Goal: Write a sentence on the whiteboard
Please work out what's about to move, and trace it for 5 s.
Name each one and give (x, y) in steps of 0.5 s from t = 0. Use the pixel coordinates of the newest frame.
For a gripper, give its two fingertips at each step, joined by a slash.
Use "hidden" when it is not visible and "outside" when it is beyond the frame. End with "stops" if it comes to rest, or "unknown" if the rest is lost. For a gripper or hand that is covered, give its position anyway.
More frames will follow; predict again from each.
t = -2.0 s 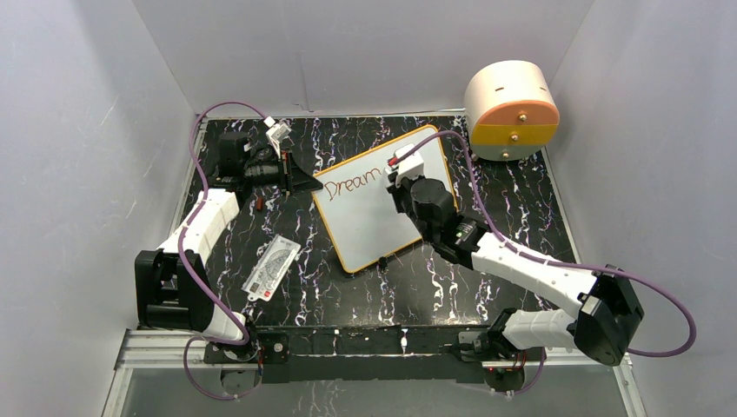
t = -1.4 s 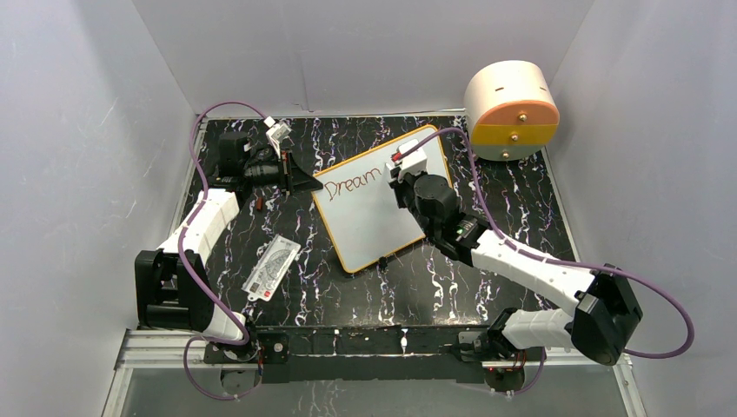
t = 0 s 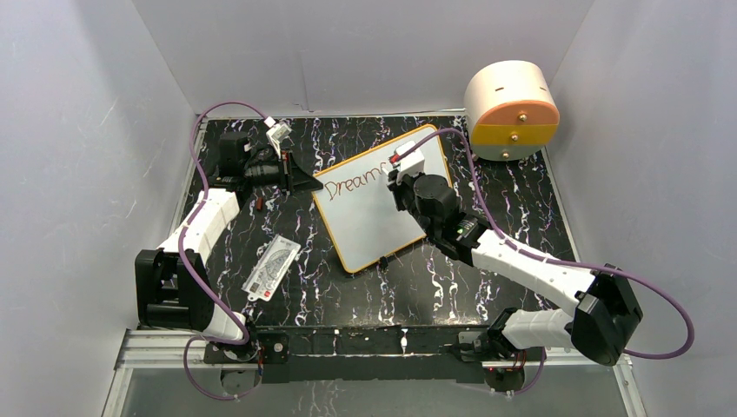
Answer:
white marker pen: (394, 179) (397, 181) (397, 185) (396, 188) (392, 200) (386, 214) hidden hidden hidden hidden hidden
robot's right gripper: (391, 177)/(394, 176) (397, 179)/(399, 178) (394, 183)/(396, 182) (395, 178)/(398, 177) (391, 198)/(393, 197) (379, 213)/(381, 211) (369, 218)/(371, 217) stops

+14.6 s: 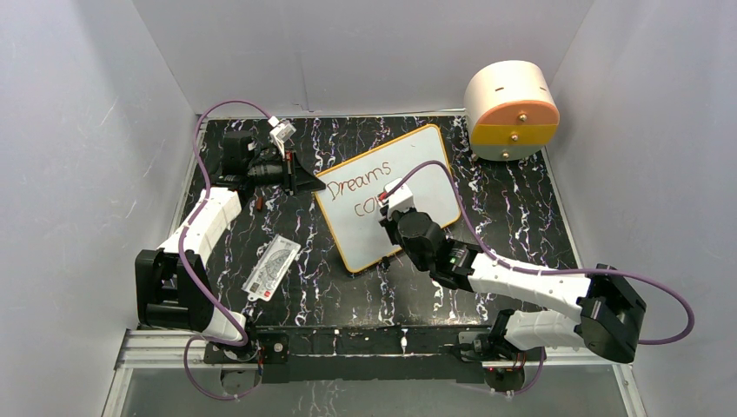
robot's right gripper: (386, 211)/(388, 210) (385, 207)/(388, 206) (389, 205)/(391, 204) (392, 211)/(395, 210) (394, 212)/(396, 211) (392, 210)/(395, 209) (392, 203)/(394, 202) (395, 199)/(397, 198) (397, 205)/(400, 204) (400, 209)/(402, 207) (405, 197)/(408, 196)

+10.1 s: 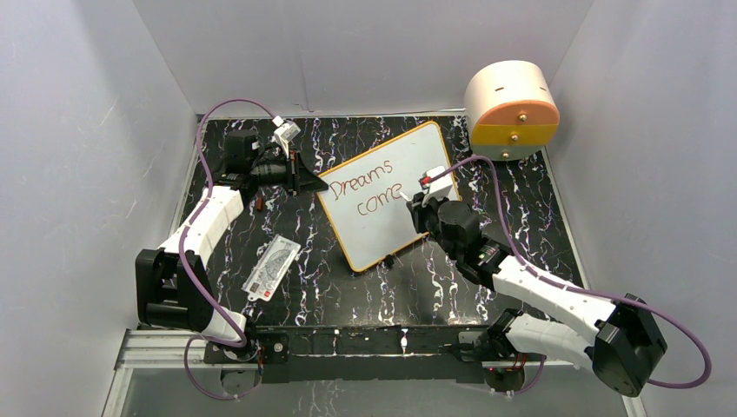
robot's left gripper: (328, 187)/(329, 187) (328, 187)/(329, 187) (328, 187)/(329, 187) (328, 187)/(329, 187) (328, 187)/(329, 187) (328, 187)/(328, 187) (328, 187)/(328, 187) (328, 187)/(328, 187) (328, 186)/(328, 187) (326, 185)/(330, 187) (323, 210)/(331, 209)

